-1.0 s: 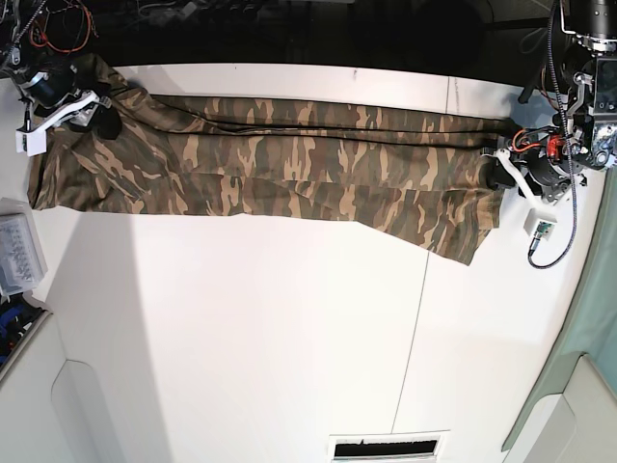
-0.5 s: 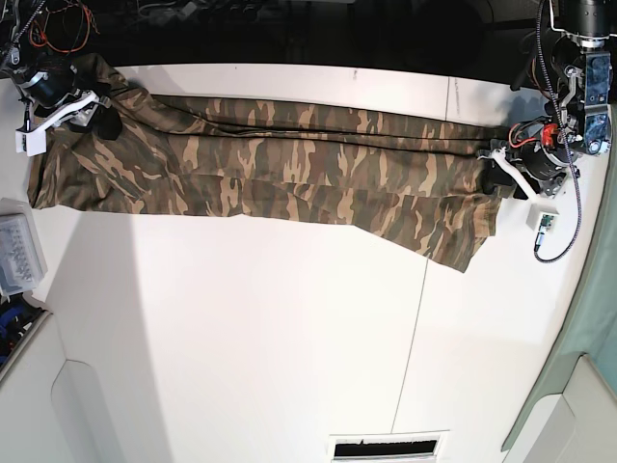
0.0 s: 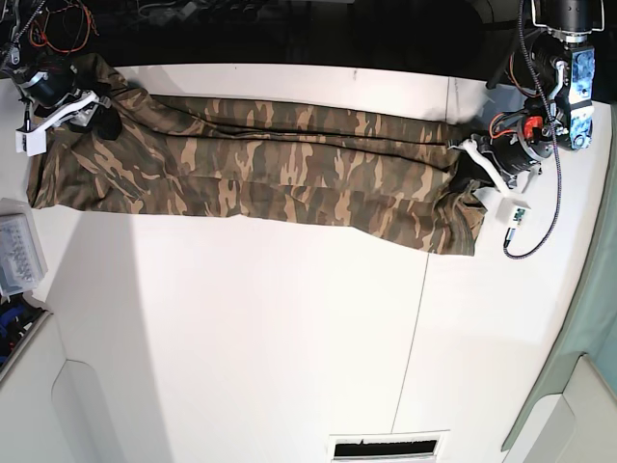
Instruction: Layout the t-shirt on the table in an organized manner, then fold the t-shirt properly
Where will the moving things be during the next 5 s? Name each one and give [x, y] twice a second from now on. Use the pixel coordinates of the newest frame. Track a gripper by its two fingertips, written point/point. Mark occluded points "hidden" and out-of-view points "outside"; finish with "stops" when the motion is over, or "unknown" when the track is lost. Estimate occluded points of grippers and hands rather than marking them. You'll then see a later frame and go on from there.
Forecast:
camouflage t-shirt: [251, 162] [236, 161] [188, 157] [188, 153] [190, 149] [191, 148] [171, 146] [198, 163] [213, 175] [211, 177] [209, 179]
robot's left gripper: [441, 171]/[437, 169] [427, 207]/[423, 204] [266, 174]/[262, 170] [244, 150]/[220, 127] [203, 137]/[175, 101] [206, 164]/[175, 129] [329, 211]/[290, 190] [330, 153]/[295, 133] [317, 147]/[282, 125] [355, 165]/[319, 148] [397, 177]/[386, 172]
robot's right gripper: [116, 141]/[93, 135] [116, 141]/[93, 136] [116, 141]/[93, 136] [53, 175]/[25, 167] [43, 153]/[20, 141] [89, 152]/[68, 142] [57, 150]/[55, 149] [55, 233]/[52, 233] [273, 141]/[238, 167] [280, 187]/[243, 219] [285, 190]/[249, 220]

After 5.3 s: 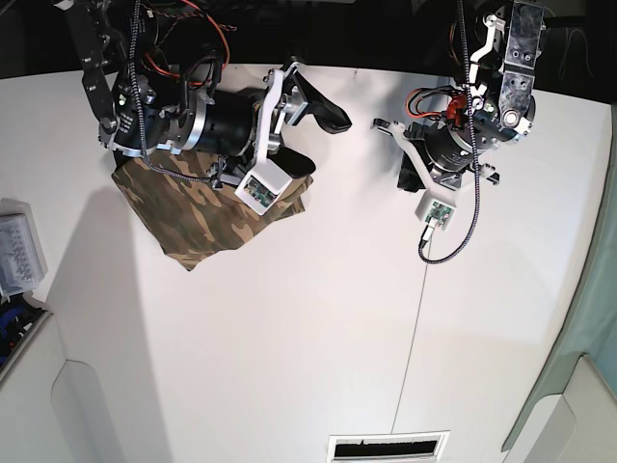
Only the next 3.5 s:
camouflage t-shirt: [208, 180] [211, 171] [214, 162] [245, 157] [268, 154] [268, 154] [273, 156] [273, 156]
robot's left gripper: [395, 187]/[388, 184] [228, 120]/[227, 118] [230, 123]/[229, 122] [304, 199]/[302, 198] [336, 229]/[335, 229] [315, 159]/[313, 158] [316, 176]/[315, 175] [397, 128]/[395, 127]
robot's right gripper: [348, 129]/[317, 168] [181, 264]/[181, 264] [184, 218]/[184, 218] [221, 145]/[221, 145] [174, 190]/[174, 190] [165, 154]/[165, 154] [188, 152]/[187, 152] [84, 125]/[84, 125]

